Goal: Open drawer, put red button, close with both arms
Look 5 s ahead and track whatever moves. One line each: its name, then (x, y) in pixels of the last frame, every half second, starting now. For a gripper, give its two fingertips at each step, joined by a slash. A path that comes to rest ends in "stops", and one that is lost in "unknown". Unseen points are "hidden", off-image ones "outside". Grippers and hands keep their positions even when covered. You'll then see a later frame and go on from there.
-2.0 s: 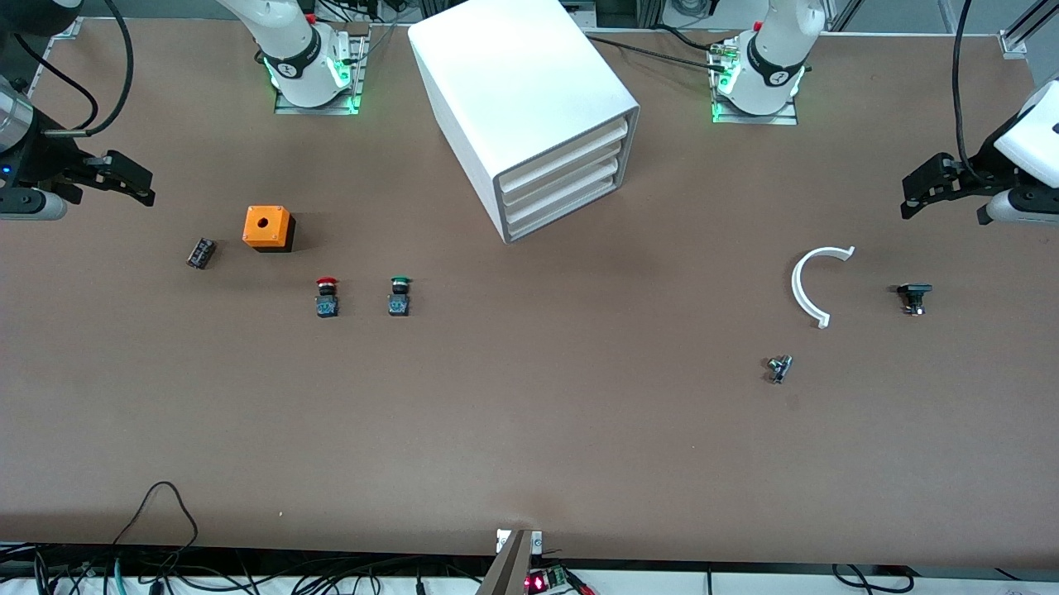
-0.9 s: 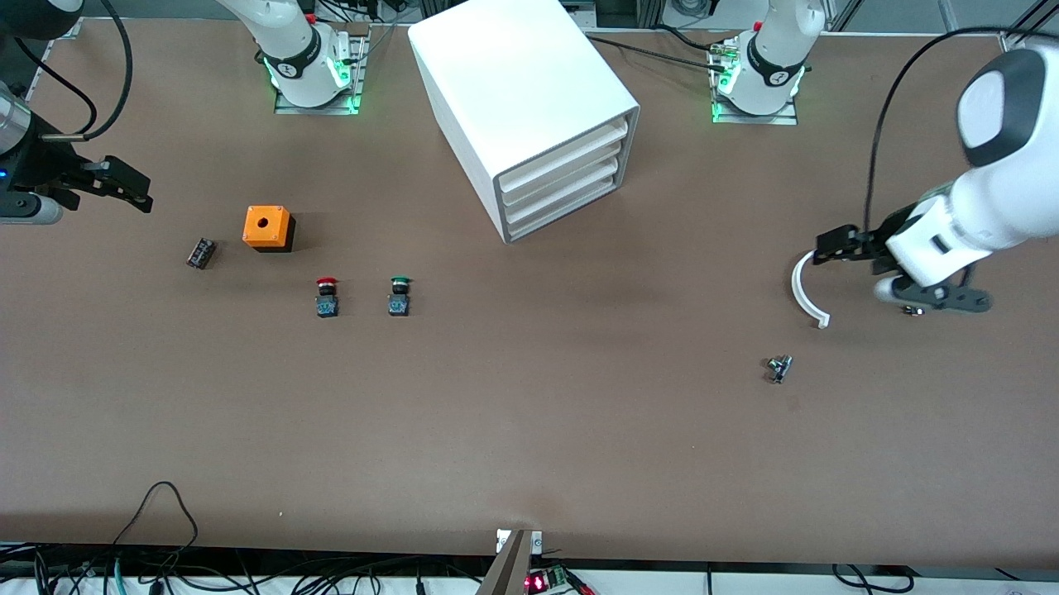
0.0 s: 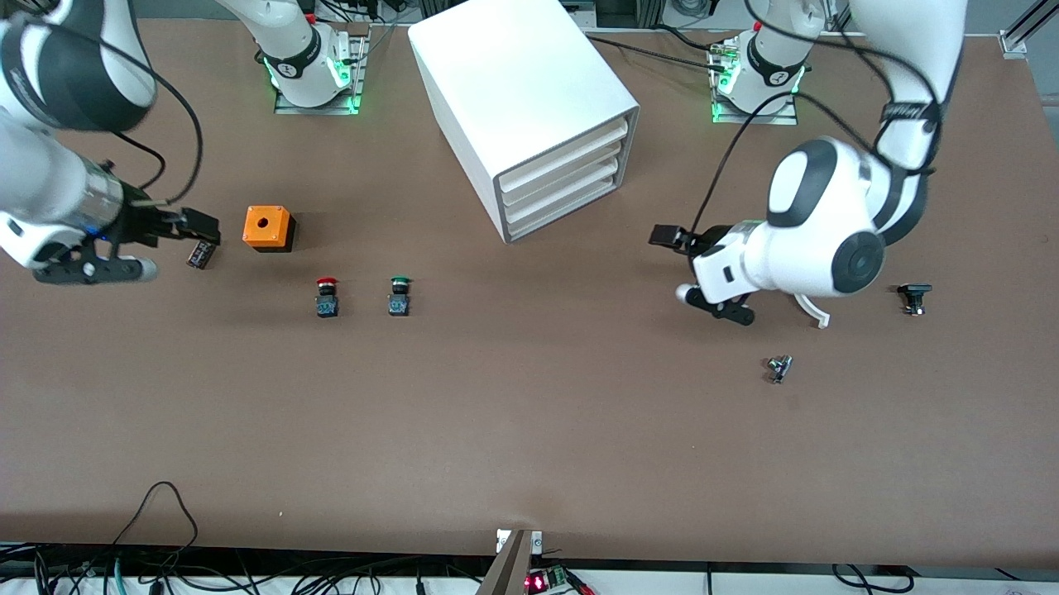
red push button: (328, 297) (328, 297) (328, 297) (328, 297) (328, 297) (328, 297) (328, 297) (328, 297) (328, 297) (333, 295) (394, 275)
white drawer: (544, 147) (544, 147) (544, 147) (544, 147) (553, 158) (566, 175) (582, 202) stops
robot's left gripper: (651, 238)/(692, 255) (611, 238)/(639, 247) (562, 199)/(587, 205) (546, 177)/(573, 183) (545, 171)/(566, 175) (573, 208)/(583, 209) (604, 246)/(621, 248) (714, 272)/(748, 280) (789, 245)/(839, 260) (801, 232)/(853, 246) (800, 232)/(852, 246)
robot's right gripper: (159, 242)/(216, 240) (236, 279)/(289, 271) (269, 297)/(316, 291) (285, 297)/(329, 292) (292, 297)/(335, 292) (297, 299)/(339, 294) (303, 299)/(338, 294) (313, 298)/(334, 296) (313, 304)/(332, 302) (314, 308)/(334, 303) (380, 296)/(399, 282)

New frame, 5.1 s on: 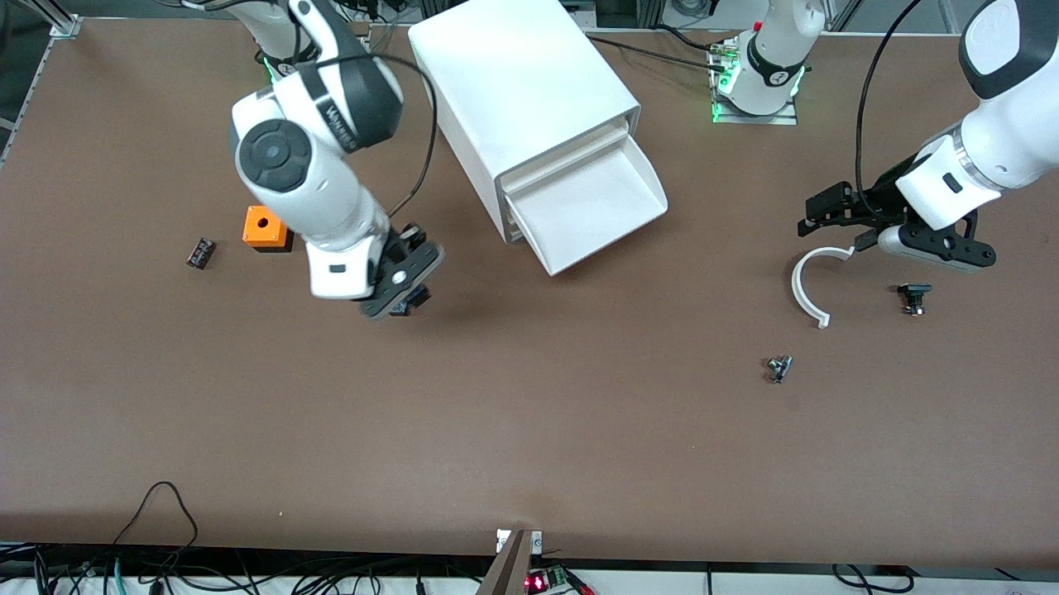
red push button: (405, 271) (502, 241) (530, 227) (558, 212) (576, 204) (576, 205) (576, 206) (569, 198) (562, 189) (555, 180) hidden
white drawer: (582, 202) (582, 202) (582, 202) (582, 202) (582, 202) (582, 202) (582, 201) (574, 190) (566, 179) (558, 167) (547, 152)
robot's left gripper: (800, 232)/(852, 246) (805, 233)/(859, 246) (800, 233)/(856, 244) (801, 234)/(857, 244) (801, 235)/(857, 245) (781, 242)/(837, 248) (707, 278)/(758, 272) (640, 296)/(684, 284) (593, 272)/(635, 258) (559, 234)/(599, 218) (540, 204)/(581, 192)
robot's right gripper: (393, 293)/(411, 277) (496, 256)/(502, 234) (558, 221)/(554, 201) (576, 208)/(568, 190) (578, 215)/(569, 195) (578, 224)/(566, 195) (573, 228)/(567, 181) (453, 291)/(490, 246) (322, 295)/(382, 289) (186, 273)/(244, 284) (96, 241)/(157, 246)

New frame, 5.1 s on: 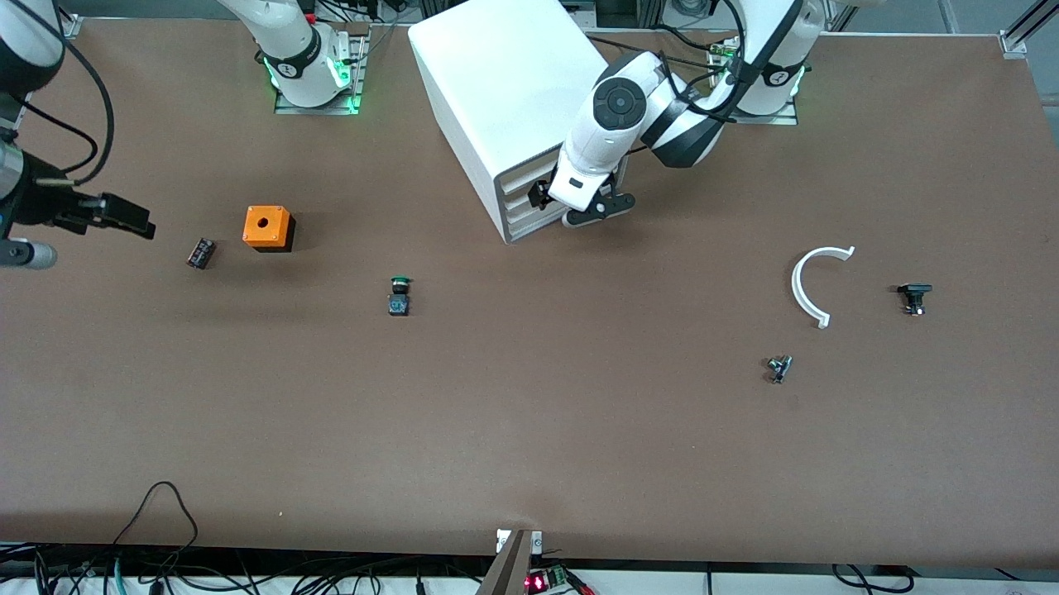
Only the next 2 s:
robot's left gripper: (541, 205)/(582, 193) (619, 256)/(663, 242) (797, 225)/(852, 220) (865, 204)/(929, 202) (895, 203)/(962, 203)
robot's right gripper: (88, 228)/(150, 232) (87, 193)/(149, 197) stops

